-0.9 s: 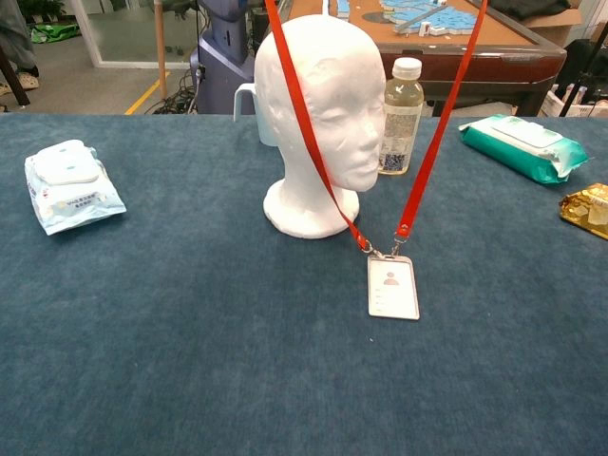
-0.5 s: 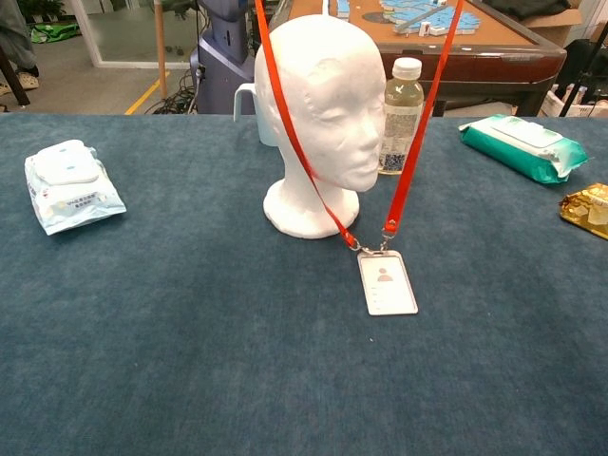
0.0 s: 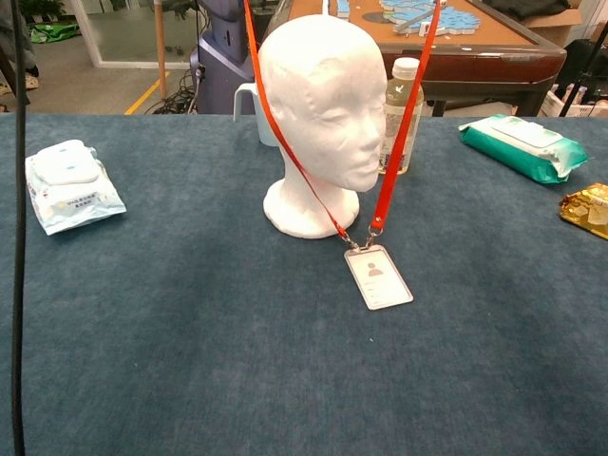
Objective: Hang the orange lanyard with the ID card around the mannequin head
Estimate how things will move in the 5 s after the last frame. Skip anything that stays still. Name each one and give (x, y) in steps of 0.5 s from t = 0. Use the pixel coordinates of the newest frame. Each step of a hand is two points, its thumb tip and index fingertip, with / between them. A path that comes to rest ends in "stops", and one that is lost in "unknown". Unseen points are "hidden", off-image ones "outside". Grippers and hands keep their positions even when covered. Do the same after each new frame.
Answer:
orange lanyard with ID card: (349, 169) (338, 173) (324, 224) (322, 225) (322, 225) (322, 225) (322, 225) (322, 225) (322, 225) (320, 226) (320, 235)
left robot hand: outside outside (226, 2)/(249, 22) (219, 0)/(236, 9) outside outside outside outside outside outside outside
right robot hand: outside (430, 7)/(418, 4) (434, 2)/(417, 21) (437, 0)/(425, 4) outside outside (604, 217)/(530, 167) (520, 239)/(456, 219) (424, 256)/(378, 244) (391, 260)/(350, 248) (409, 279)/(356, 265)

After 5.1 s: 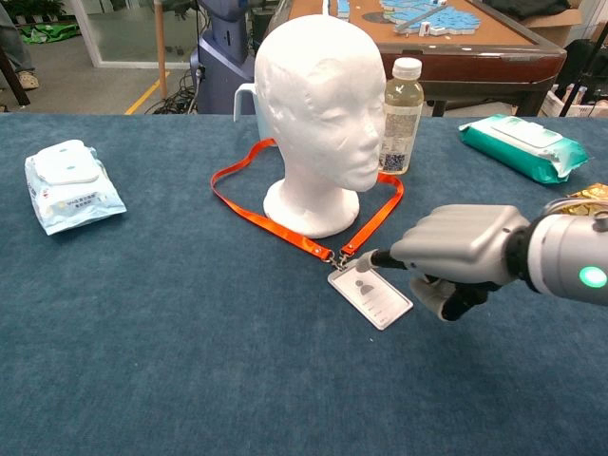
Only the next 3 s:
right robot hand: (412, 282)/(357, 269) (452, 296)/(396, 282) (451, 319)/(389, 305) (461, 322)/(394, 298) (590, 261)/(509, 190) outside outside

